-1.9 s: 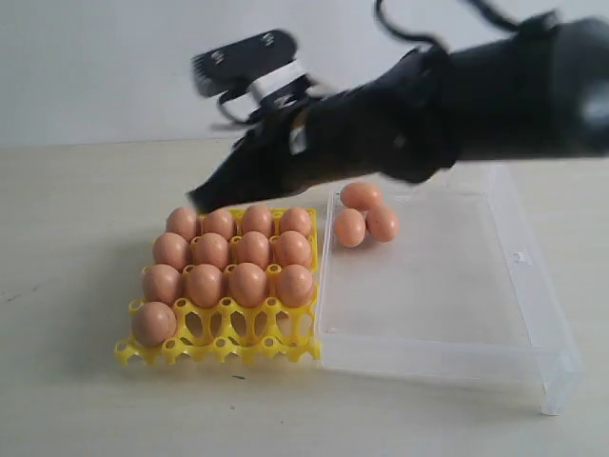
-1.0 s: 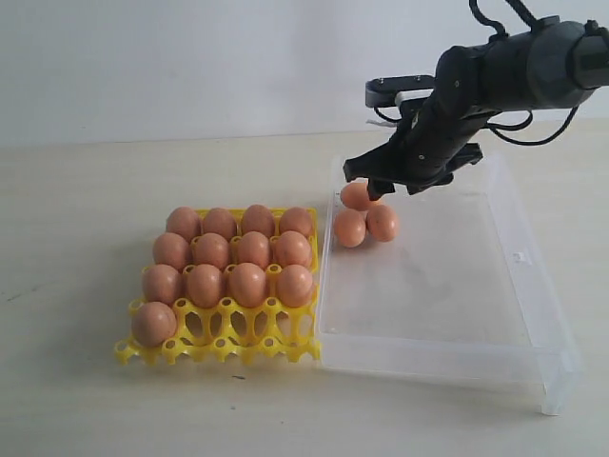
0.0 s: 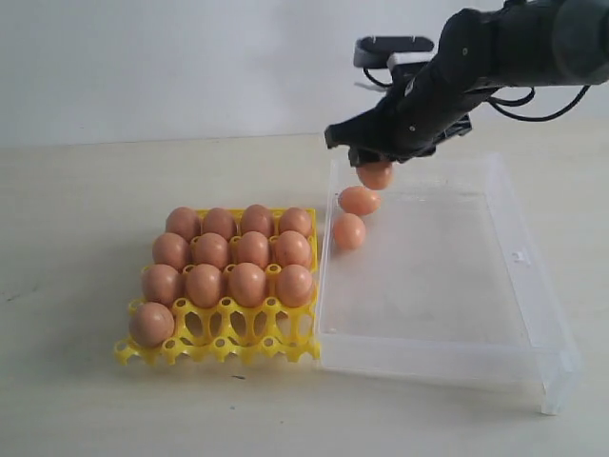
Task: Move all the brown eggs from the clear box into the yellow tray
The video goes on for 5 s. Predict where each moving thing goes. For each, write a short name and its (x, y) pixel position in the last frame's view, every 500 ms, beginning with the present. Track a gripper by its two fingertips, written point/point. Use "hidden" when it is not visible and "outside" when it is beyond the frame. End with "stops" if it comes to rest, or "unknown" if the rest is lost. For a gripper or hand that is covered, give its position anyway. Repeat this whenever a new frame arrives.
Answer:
brown egg: (375, 172) hidden (187, 296) (182, 291) (191, 312) (196, 324) stops
brown egg: (348, 232) hidden (348, 232) (348, 232) (348, 232) (348, 232) (348, 232) (348, 236) (346, 245) stops
robot's right gripper: (349, 163)/(384, 160) (210, 217)/(252, 201) (163, 290)/(203, 272) (159, 297)/(199, 279) (158, 290)/(203, 269) (336, 160)/(337, 160) (346, 215)/(385, 237) (335, 213)/(364, 231) (340, 218)/(359, 229) (350, 207)/(369, 212) (334, 214)/(372, 227)

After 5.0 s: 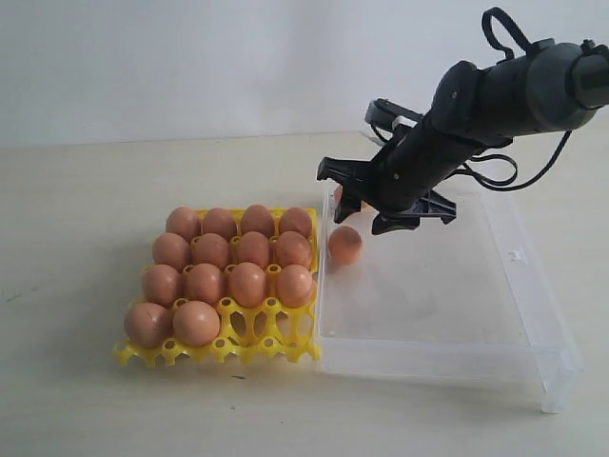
brown egg: (345, 245) (347, 248) (348, 197) (291, 251) (246, 299) (246, 324) stops
brown egg: (355, 196) (349, 194) hidden hidden (346, 197) hidden (346, 197) (346, 197) (346, 197) (345, 197) (351, 181)
robot's right gripper: (334, 214)/(372, 227) (325, 246)/(360, 257) (317, 189)/(356, 191) (231, 276)/(268, 255) (222, 313)/(263, 291) (273, 239)/(290, 232) (373, 159)/(390, 160) (359, 219)/(373, 176) (350, 219)/(362, 176) (338, 220)/(352, 182) (342, 211)/(358, 182)

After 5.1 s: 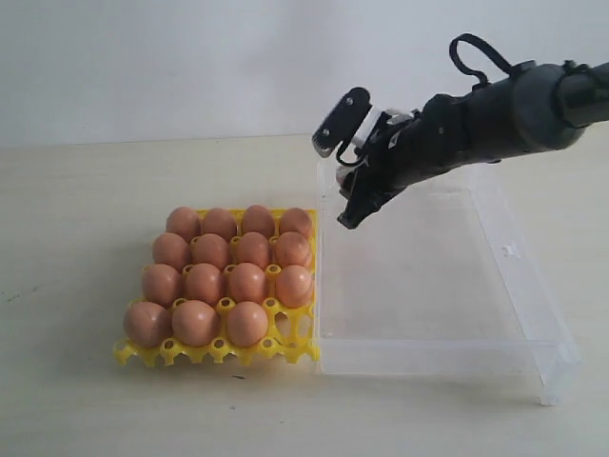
brown egg: (353, 176) (279, 193) (271, 268) (282, 278) (284, 280) (285, 291) (289, 309) (291, 324) stops
robot's right gripper: (344, 197)/(364, 169) (260, 213)/(298, 195) (251, 287)/(287, 268) (262, 292)/(298, 279) (264, 291)/(300, 279) (261, 272)/(297, 259) (440, 79)/(441, 79) outside outside outside outside

